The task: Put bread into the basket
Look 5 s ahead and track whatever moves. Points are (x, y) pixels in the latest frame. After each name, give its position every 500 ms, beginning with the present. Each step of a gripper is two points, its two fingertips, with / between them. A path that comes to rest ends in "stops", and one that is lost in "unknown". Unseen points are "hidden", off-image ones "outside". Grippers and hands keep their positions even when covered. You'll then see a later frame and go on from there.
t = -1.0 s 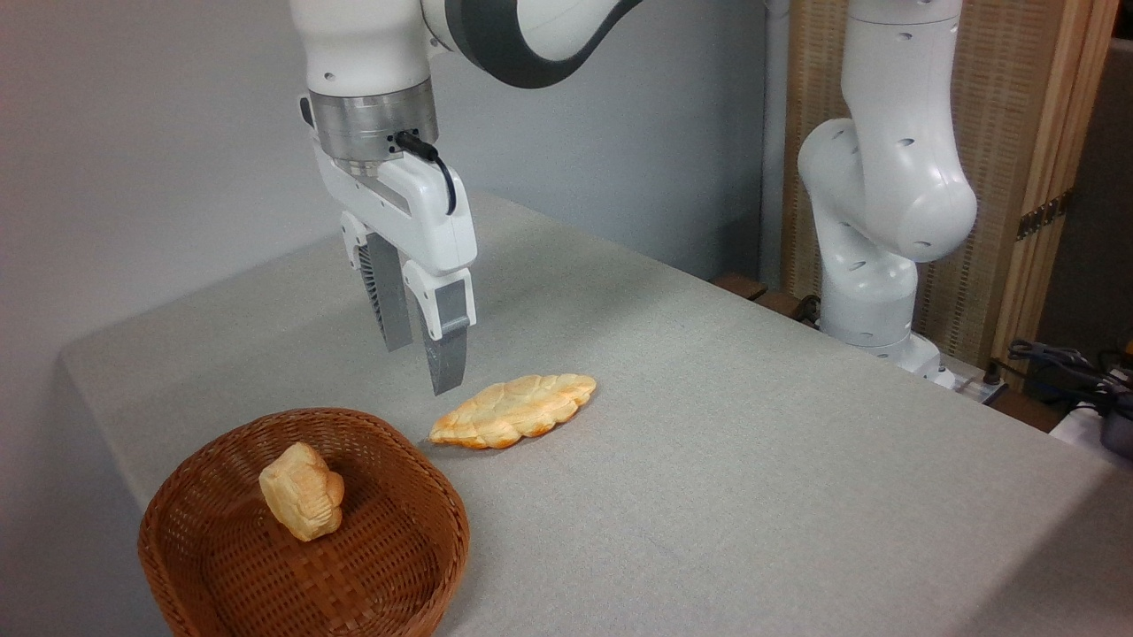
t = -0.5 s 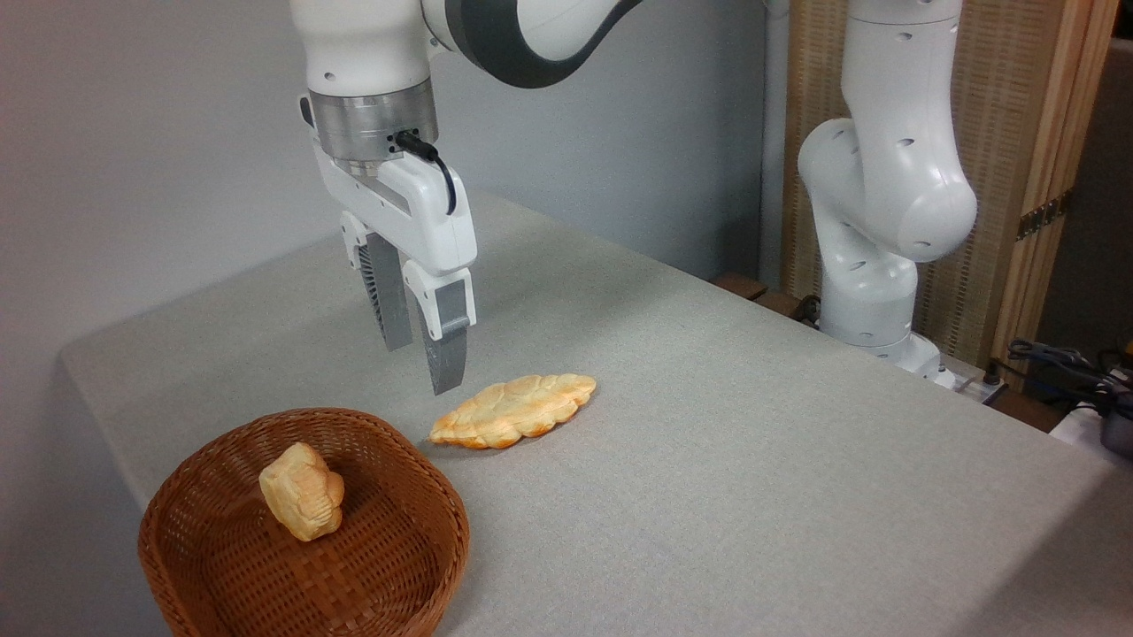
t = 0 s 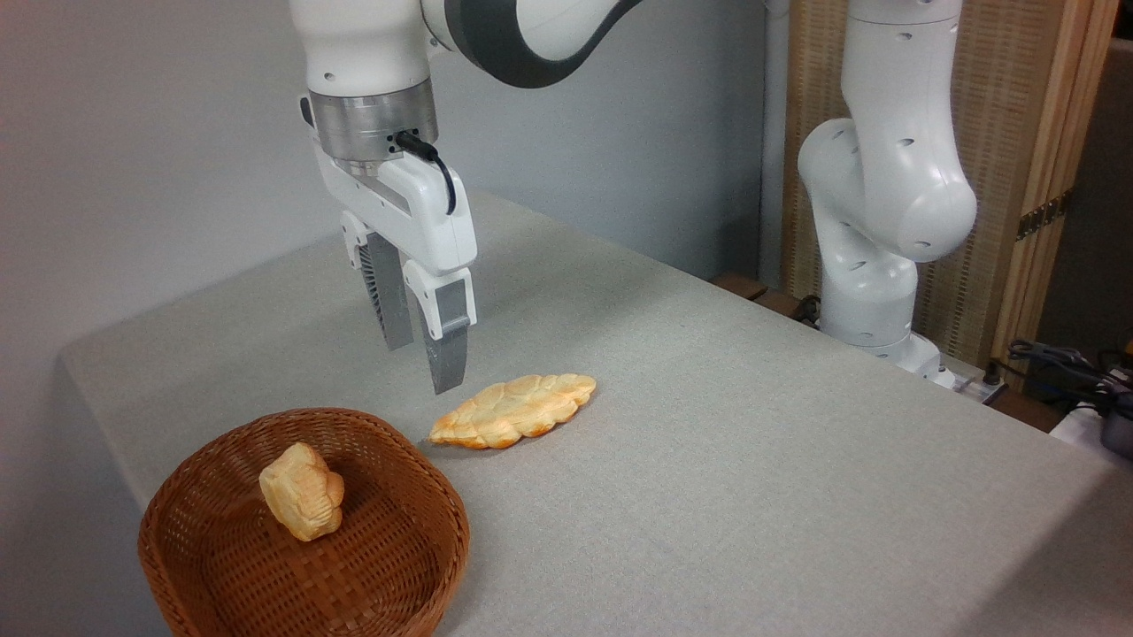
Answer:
long braided bread: (513, 410) (513, 410) (513, 410) (513, 410) (514, 411) (515, 412) (457, 383) (349, 389) (283, 421) (333, 587) (334, 590)
robot gripper: (400, 347)/(448, 389) (420, 349)/(466, 391) (478, 372)/(522, 416) (492, 385)/(531, 427) (499, 392)/(532, 430) (503, 395)/(528, 426) (450, 362)/(473, 394) (351, 364)/(374, 400) (285, 393)/(310, 437) (273, 393)/(319, 455) (346, 361)/(393, 413)

